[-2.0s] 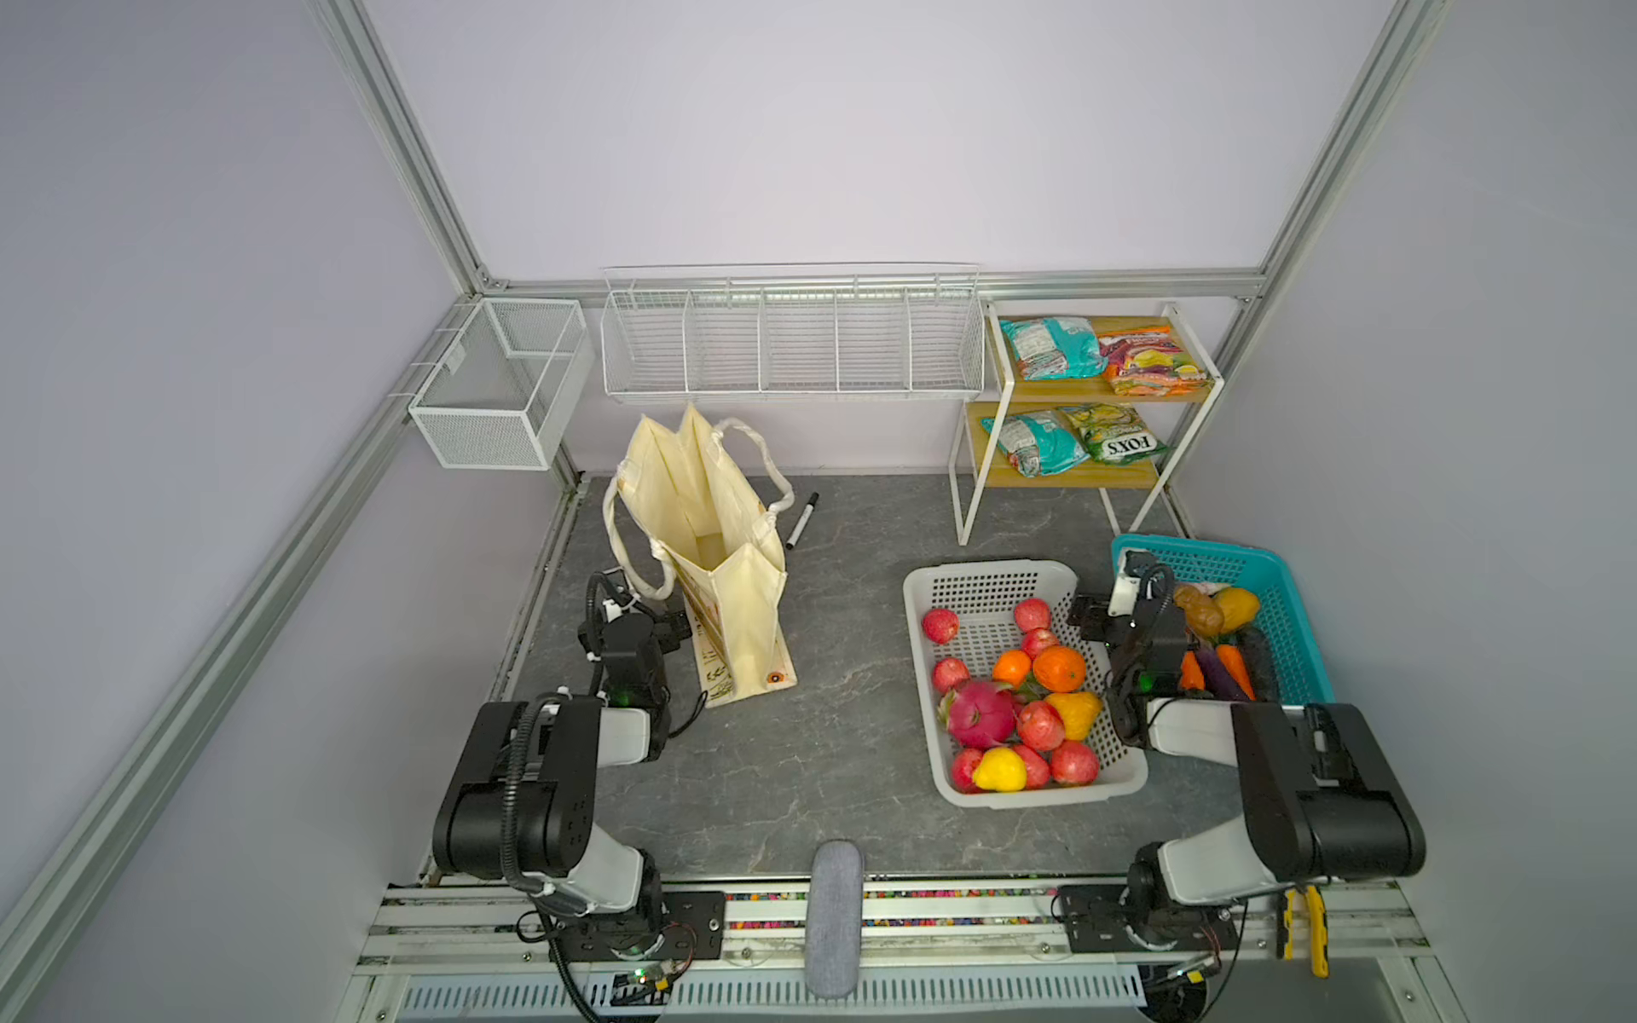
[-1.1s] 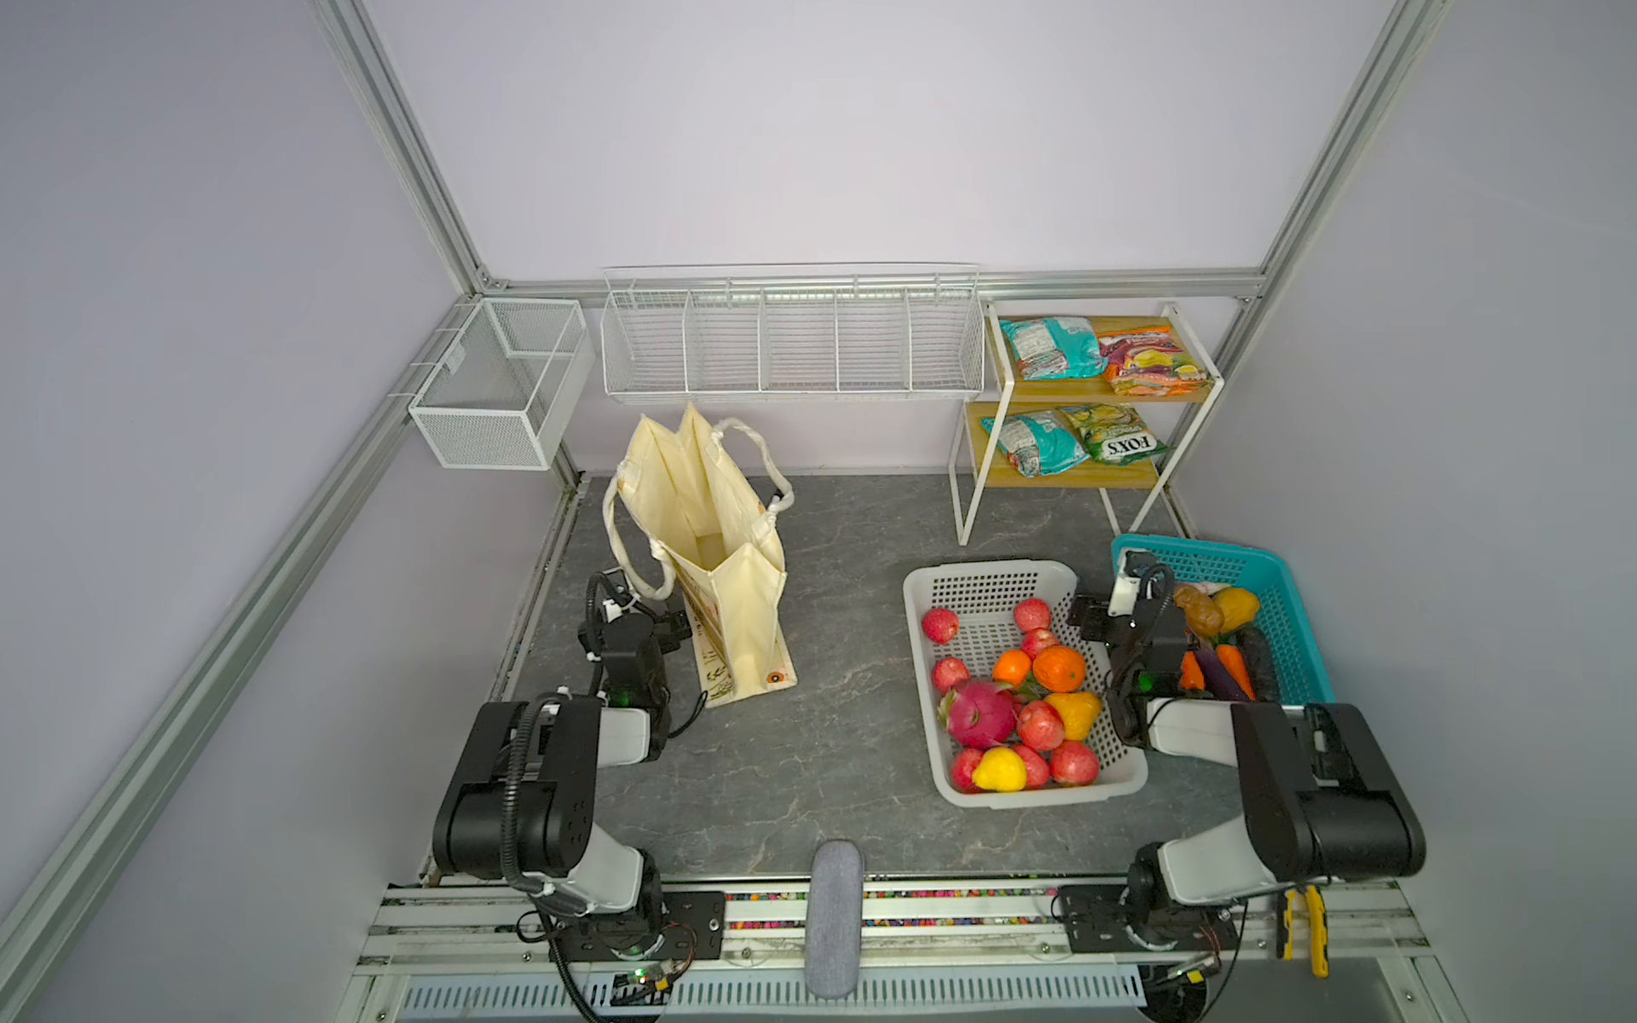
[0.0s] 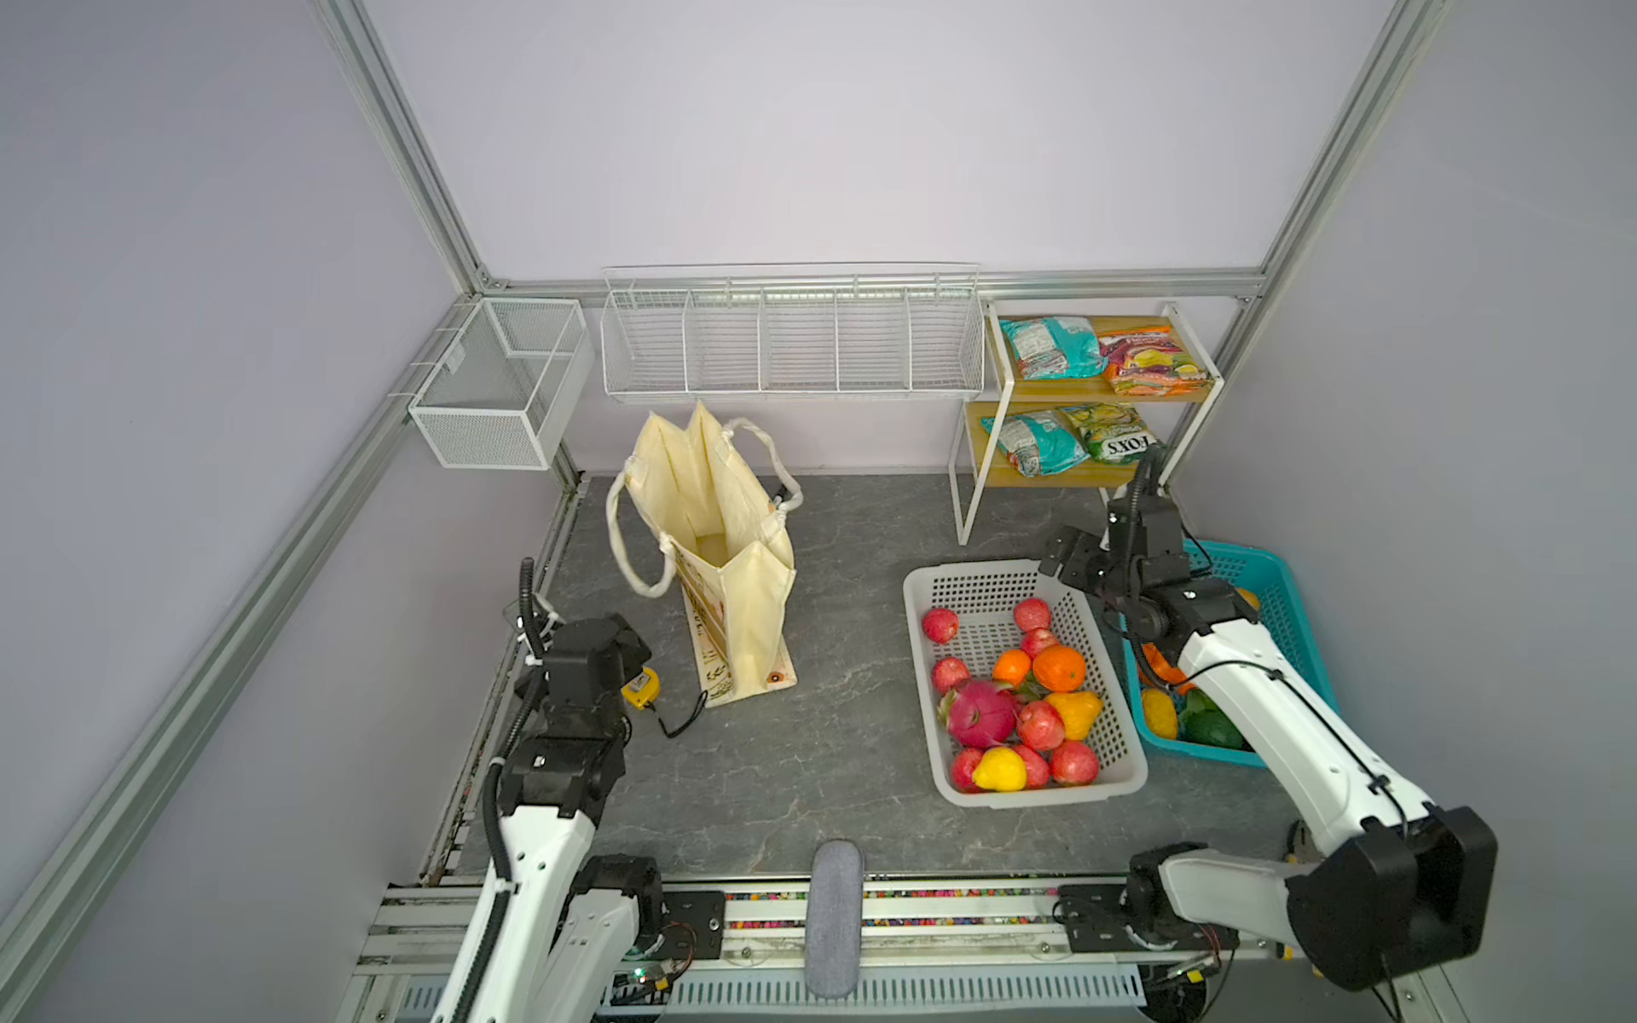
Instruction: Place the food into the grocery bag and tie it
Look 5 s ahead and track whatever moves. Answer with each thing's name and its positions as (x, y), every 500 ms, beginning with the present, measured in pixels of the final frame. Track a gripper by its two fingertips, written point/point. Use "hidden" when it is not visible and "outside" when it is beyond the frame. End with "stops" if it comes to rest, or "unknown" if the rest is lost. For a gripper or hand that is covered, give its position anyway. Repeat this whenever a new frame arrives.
cream tote bag: (716, 550) (716, 550) (716, 550) (716, 550) (721, 550) (765, 578) (780, 593) (773, 586) (770, 555) (757, 545) (772, 595)
robot's left gripper: (550, 658)/(609, 616) (578, 691)/(632, 640) (572, 548)/(627, 487) (620, 532)/(669, 483) (664, 517)/(676, 508) (727, 517)/(729, 516) (740, 535)/(741, 534) (748, 528)/(749, 526) (619, 550)/(621, 549) (573, 561)/(576, 560) (655, 570)/(657, 569)
robot's right gripper: (1051, 540)/(1114, 565) (977, 528)/(1036, 544) (924, 514)/(981, 521) (895, 519)/(952, 520) (877, 517)/(935, 514) (825, 497)/(882, 490) (809, 529)/(866, 525) (806, 560)/(835, 559) (896, 531)/(899, 530) (914, 520)/(917, 519) (903, 558)/(910, 555)

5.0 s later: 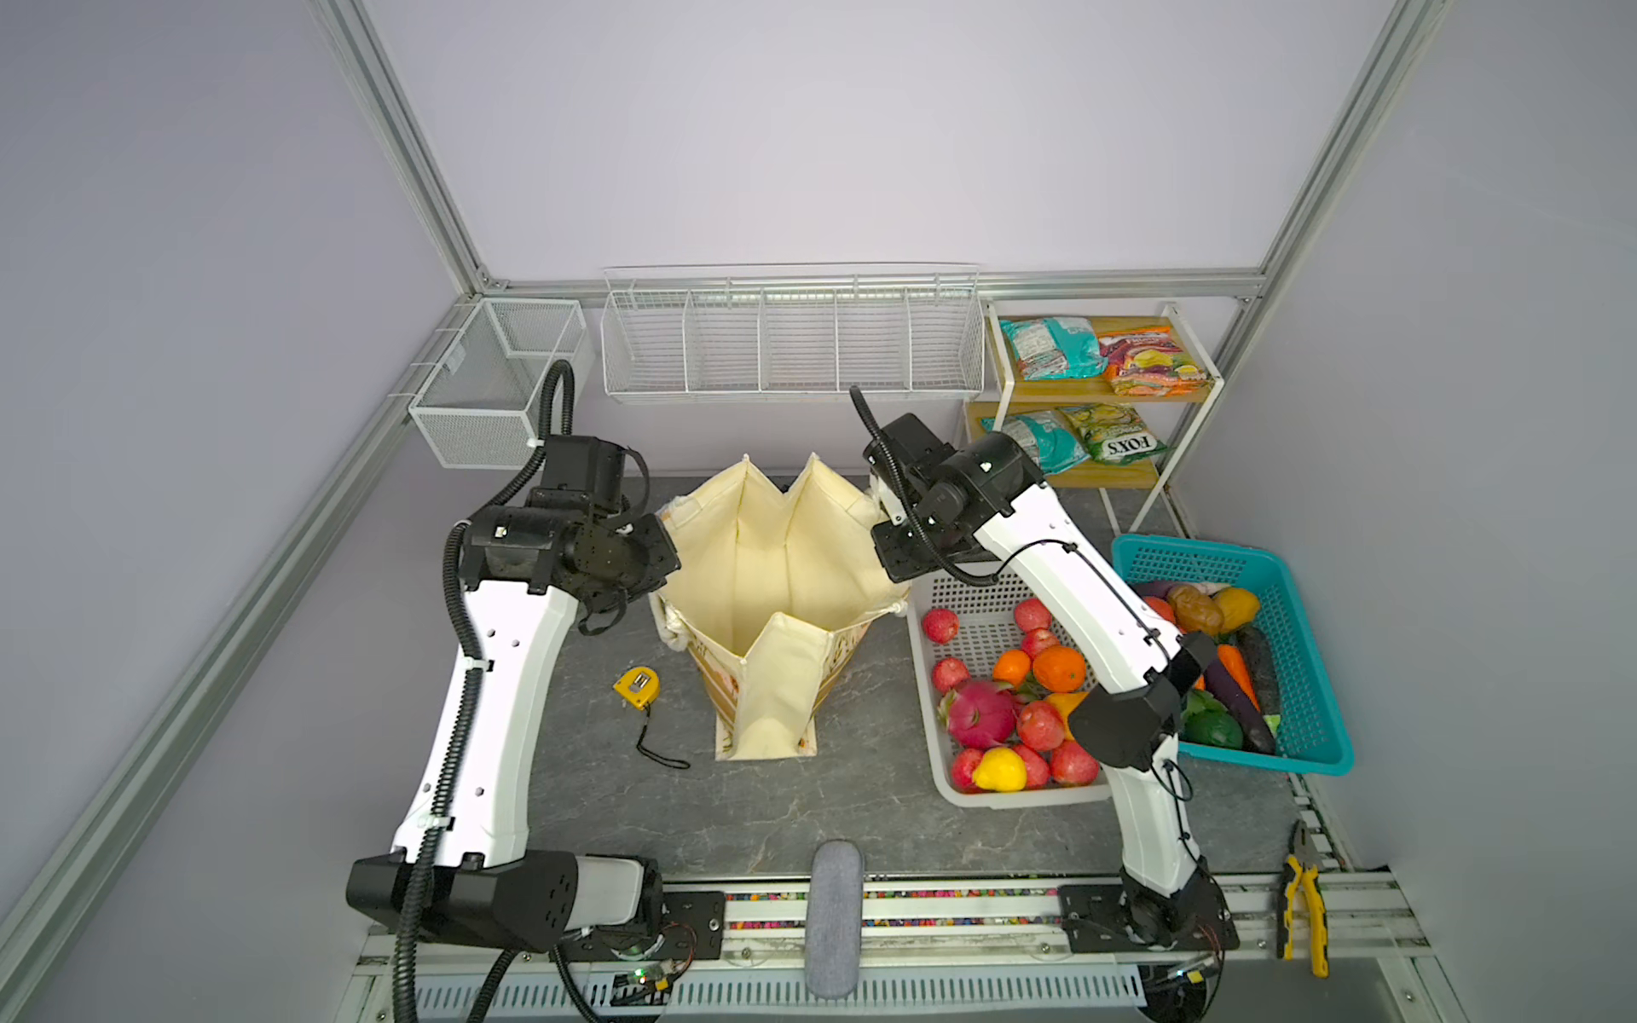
cream tote bag: (773, 598) (772, 634) (769, 632) (778, 625) (790, 627) (789, 628) (788, 631) stops
robot's left gripper: (660, 571)/(662, 570) (692, 593)/(693, 592) (679, 595)/(681, 593) (686, 595)/(688, 593) (671, 599)/(706, 576) (693, 574)/(697, 571) (694, 575)/(696, 574) (693, 580)/(695, 579) (694, 581)/(696, 580) (701, 591)/(703, 590) (705, 603)/(706, 602)
robot's right gripper: (900, 563)/(906, 561) (870, 593)/(882, 591) (853, 603)/(878, 598) (880, 588)/(883, 587) (887, 591)/(890, 590) (886, 590)/(890, 590) (866, 579)/(898, 571) (925, 522)/(987, 518) (1001, 587)/(1066, 602) (1056, 683)/(1113, 725) (1048, 713)/(1096, 761)

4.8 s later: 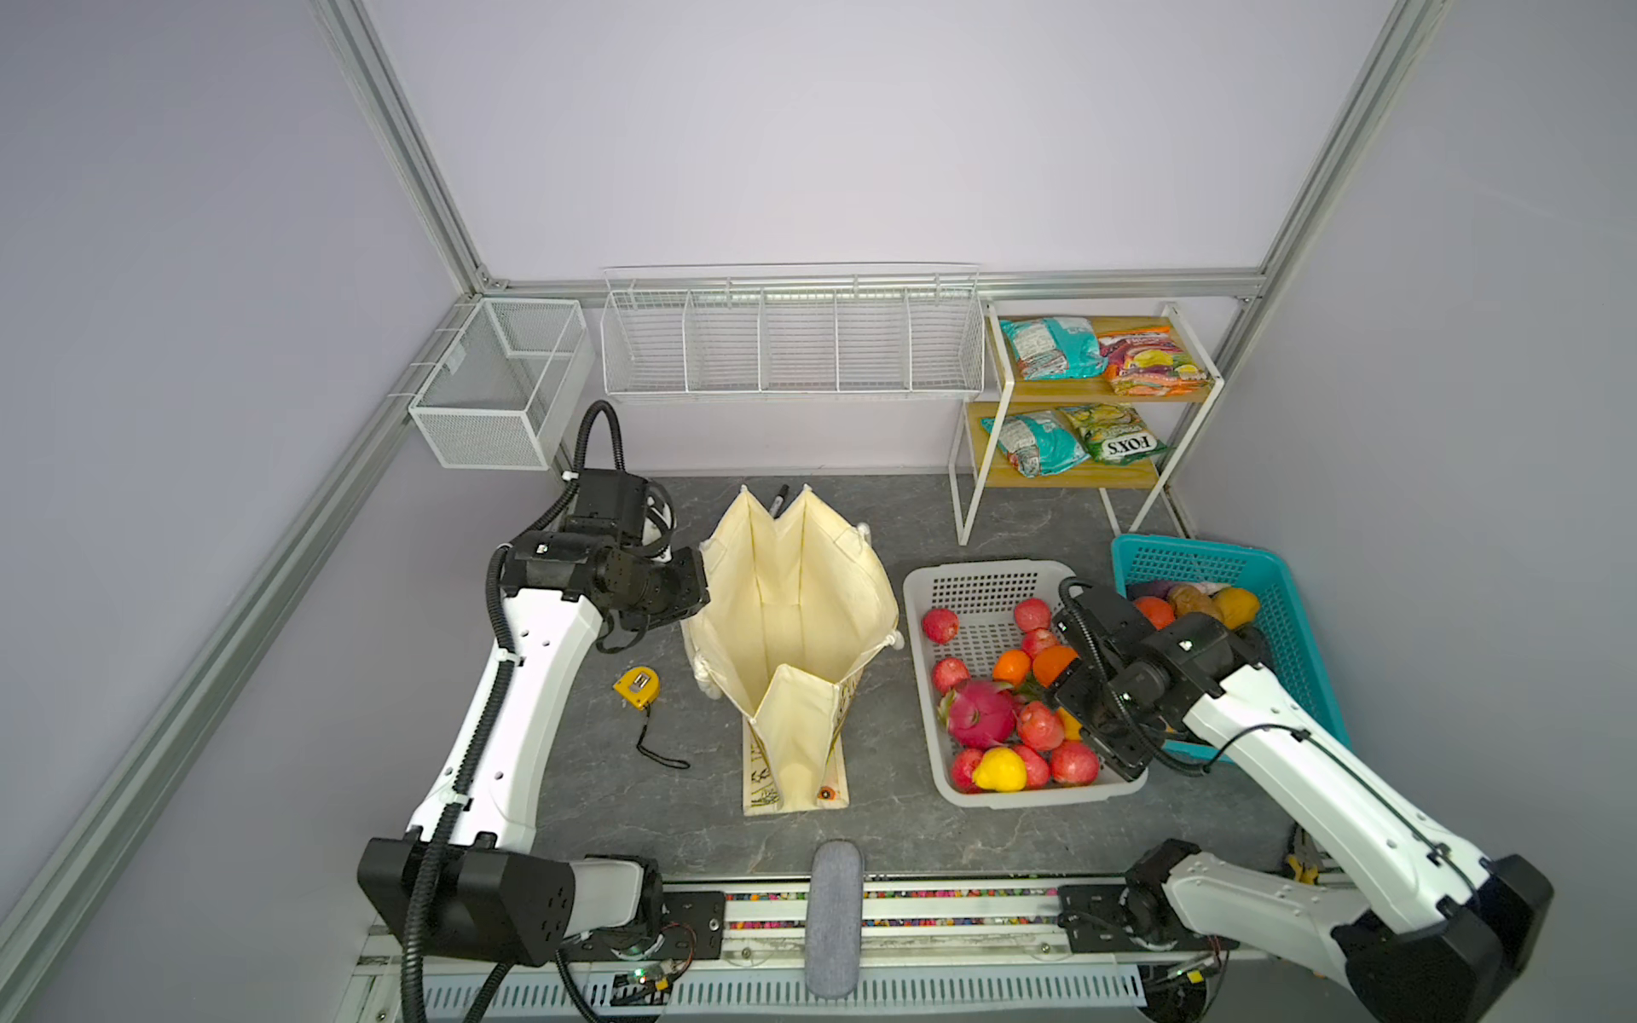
red apple: (1041, 726) (1041, 726) (1041, 726) (1041, 726) (1041, 721) (1033, 654) (922, 585) (796, 604) (790, 635) (795, 650) hidden
robot's right gripper: (1056, 709)/(1108, 756) (1035, 701)/(1078, 750) (1027, 703)/(1069, 751) (1025, 703)/(1063, 748) (1027, 709)/(1057, 743) (1034, 647)/(1066, 679) (907, 545)/(946, 557) (761, 610)/(797, 598) (760, 638)/(794, 623) (773, 661)/(805, 646) (781, 668)/(813, 654)

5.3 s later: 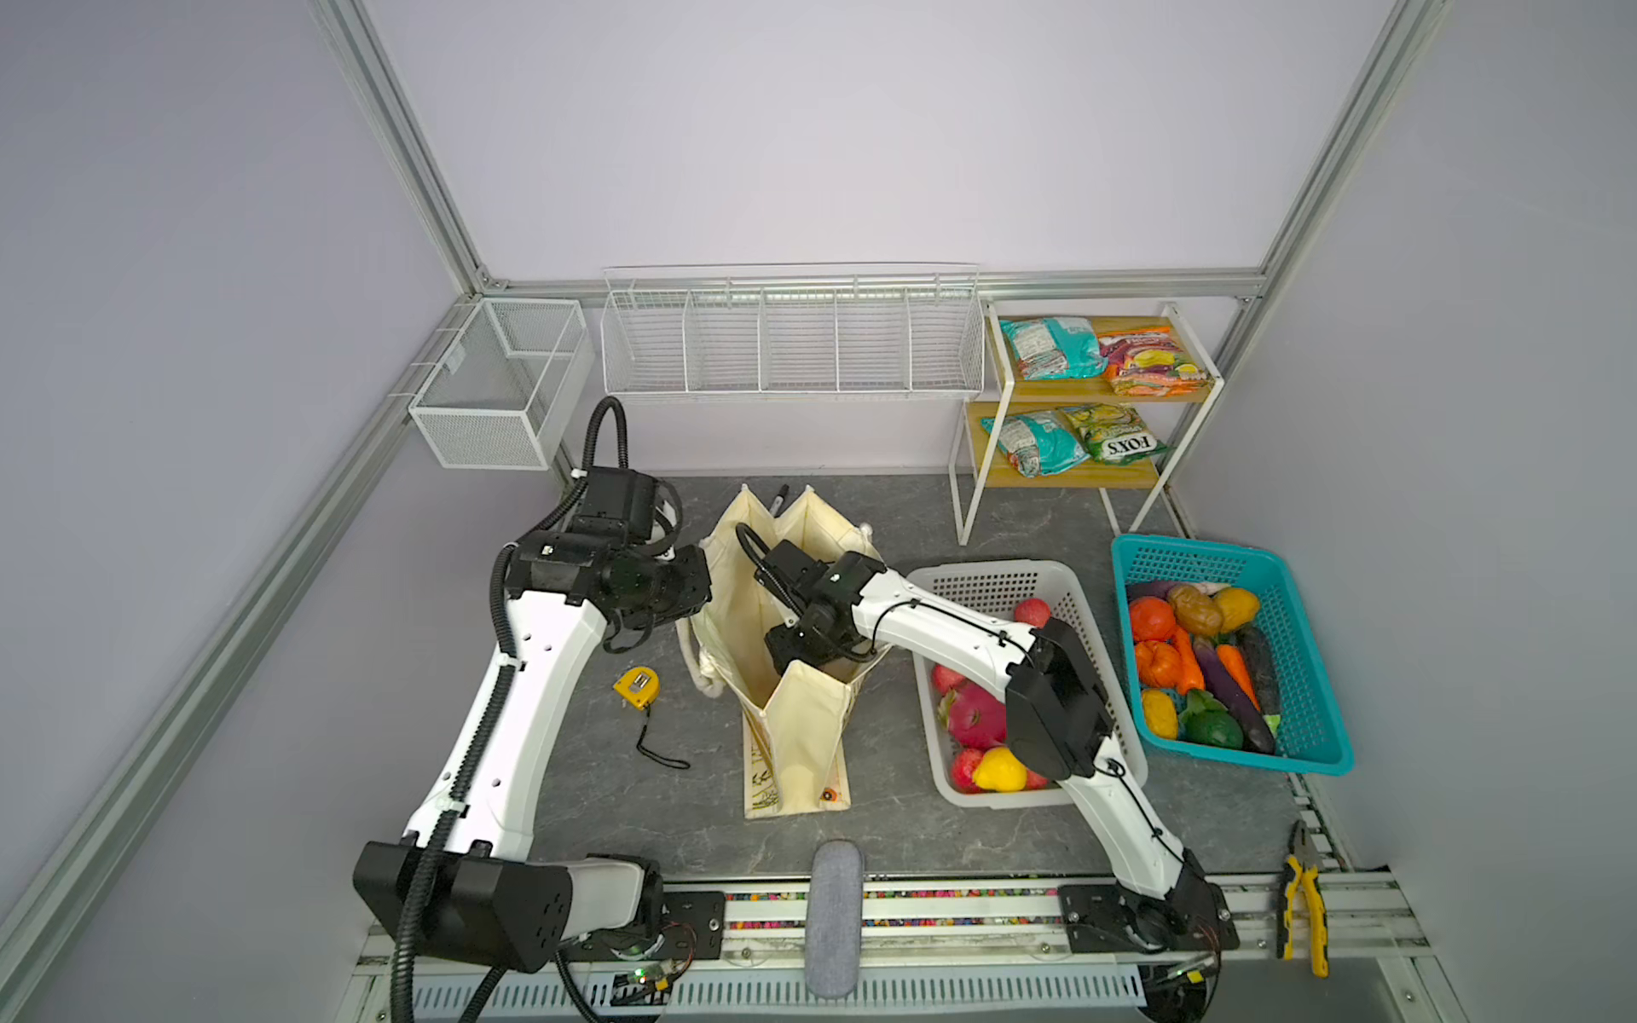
robot's right gripper: (779, 669)/(812, 654) (767, 652)/(818, 632) (778, 534)/(840, 518) (942, 544)/(1013, 547) (1005, 683)/(1075, 705) (985, 718)/(1050, 730) (996, 685)/(1057, 713) (1047, 692)/(1111, 738) (1042, 692)/(1098, 731) stops

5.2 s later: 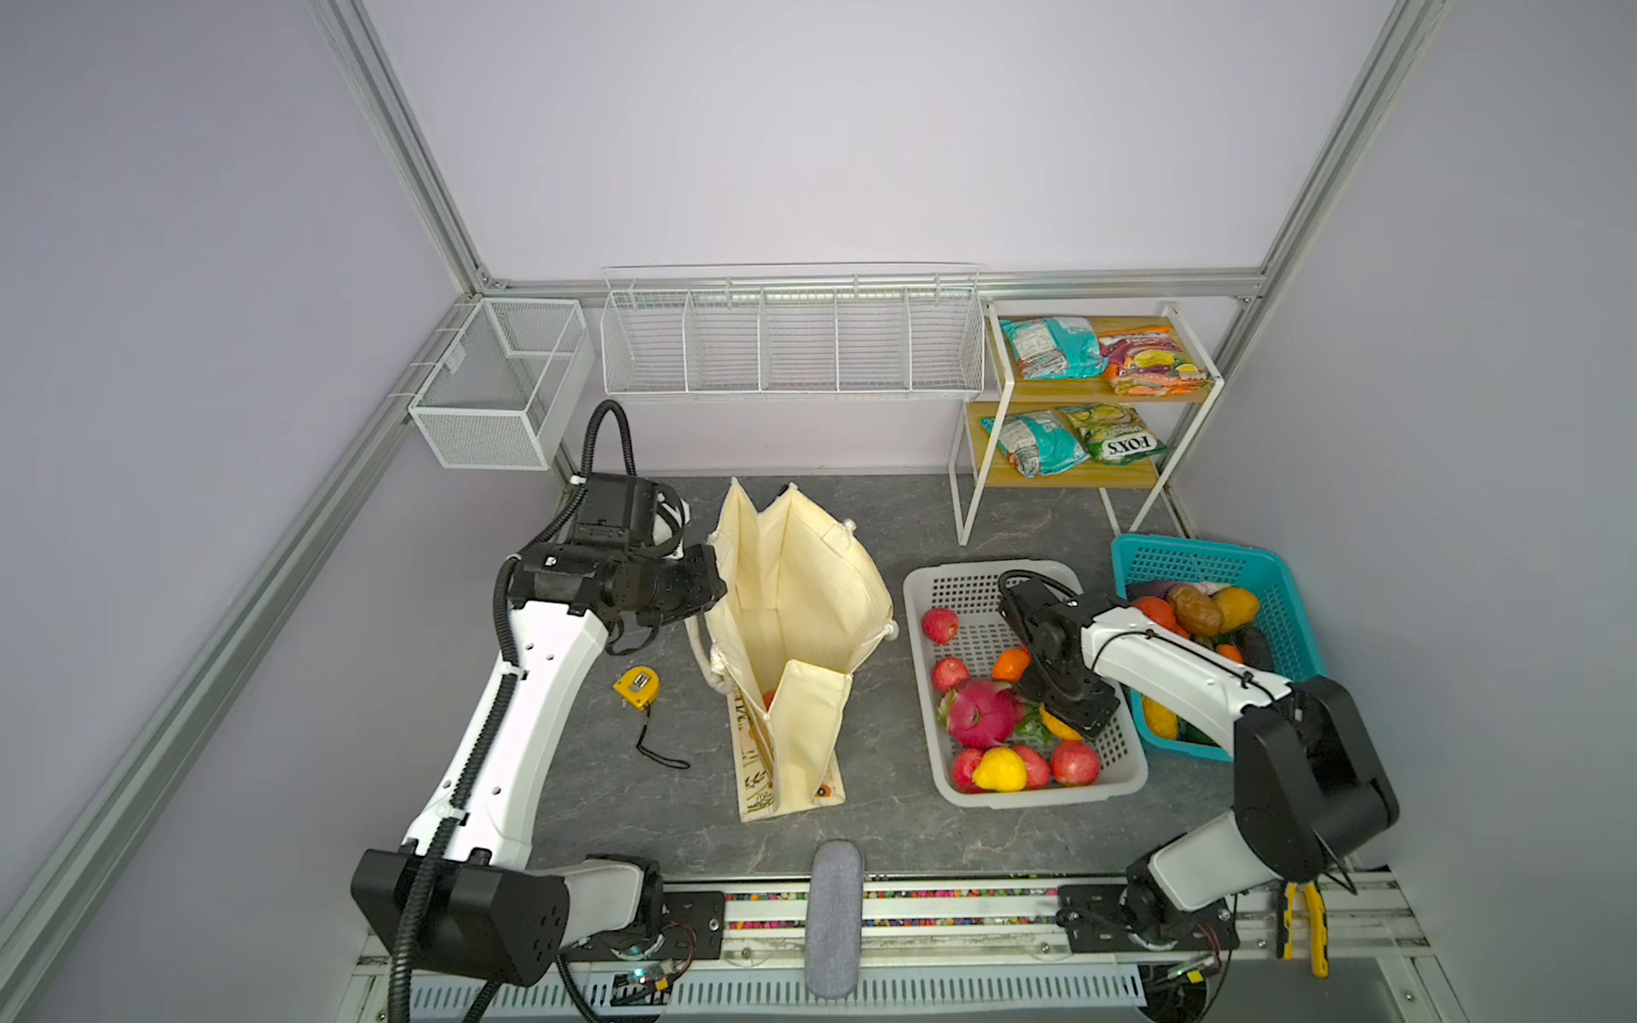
yellow-orange mango: (1067, 716) (1065, 699) (1037, 639) (960, 563) (856, 594) (782, 623) (784, 647) (779, 666) (775, 673) stops
robot's right gripper: (1043, 699)/(1089, 729) (1046, 699)/(1086, 724) (1045, 633)/(1085, 661) (913, 527)/(955, 540) (756, 590)/(795, 578) (759, 633)/(795, 618) (762, 649)/(797, 635) (768, 668)/(802, 653) (771, 672)/(810, 655) (767, 668)/(822, 644) (756, 593)/(812, 574)

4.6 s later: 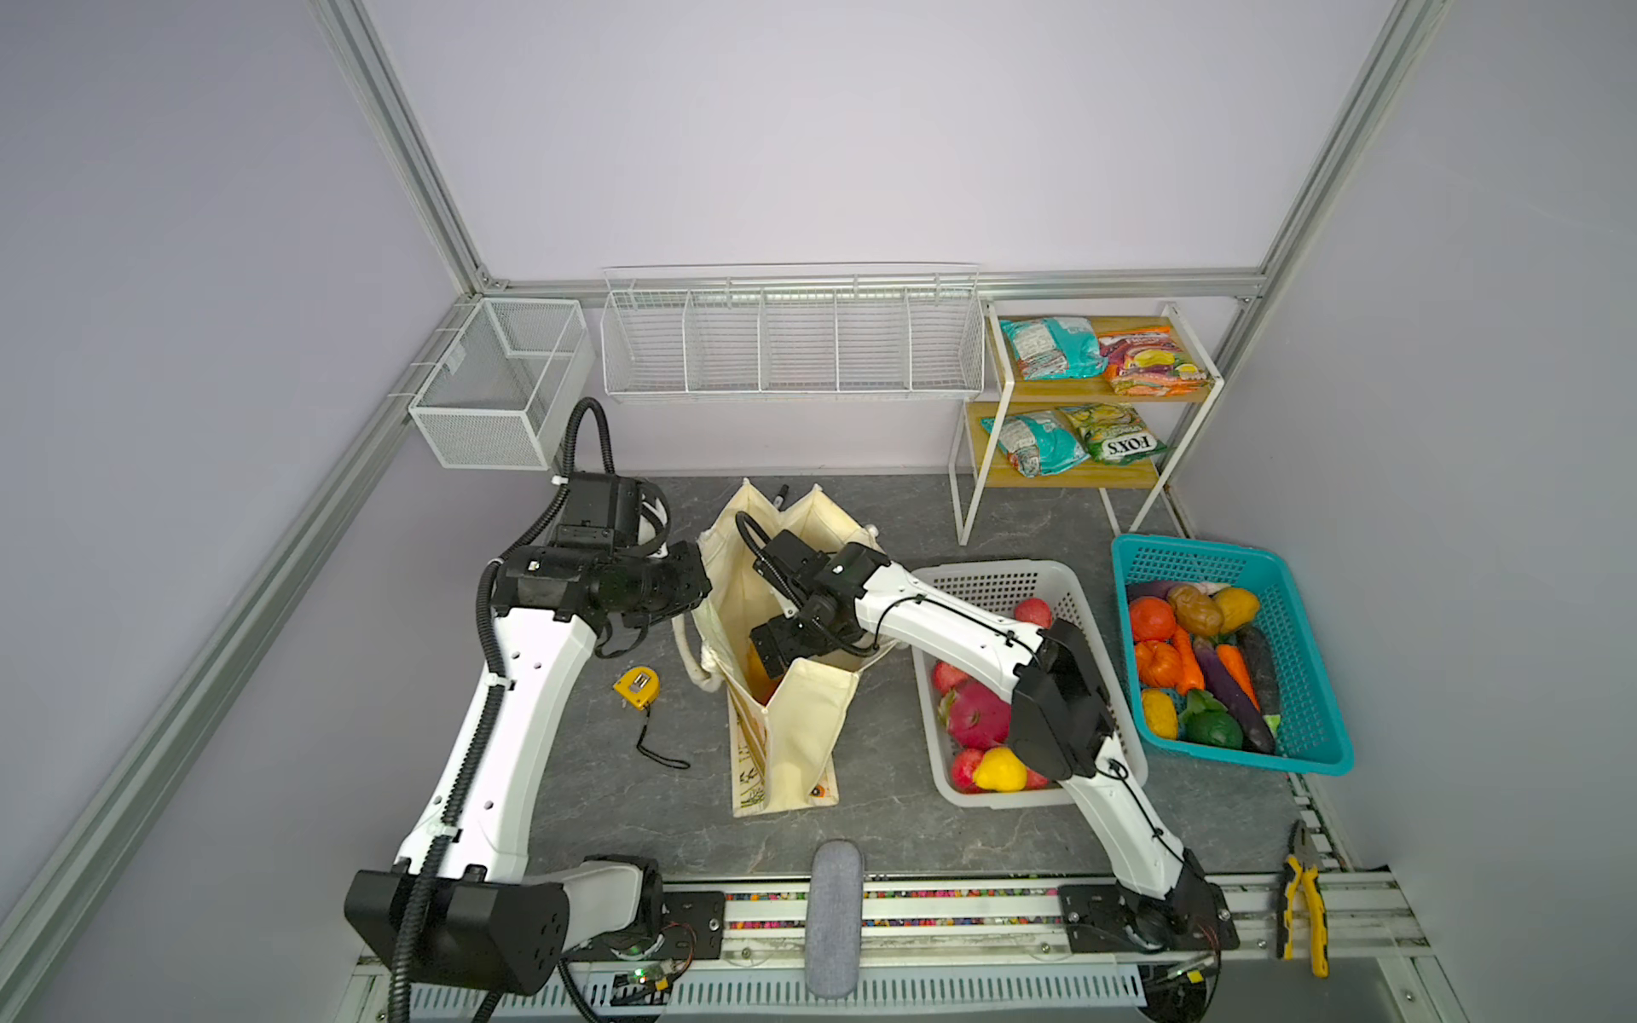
robot's right gripper: (766, 664)/(823, 639) (757, 577)/(814, 559) (862, 507)/(930, 494) (1006, 577)/(1073, 594) (1002, 695)/(1074, 709) (992, 750)/(1062, 754) (979, 758)/(1045, 761) (972, 771)/(1034, 773) (977, 776)/(1025, 779) (986, 765)/(1031, 768) (981, 641)/(1028, 645)

